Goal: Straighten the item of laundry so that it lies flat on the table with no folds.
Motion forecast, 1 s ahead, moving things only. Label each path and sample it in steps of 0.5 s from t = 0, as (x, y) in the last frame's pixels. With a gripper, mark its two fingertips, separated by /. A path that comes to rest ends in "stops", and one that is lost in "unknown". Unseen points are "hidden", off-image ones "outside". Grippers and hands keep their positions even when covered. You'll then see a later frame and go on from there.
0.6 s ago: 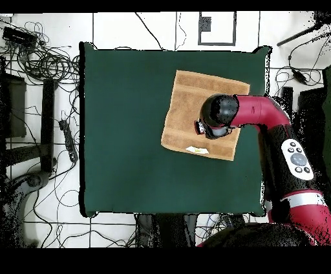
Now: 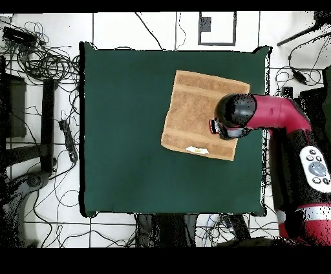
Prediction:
gripper: (218, 131)/(229, 129) (233, 131)/(244, 130) (235, 131)/(246, 130)

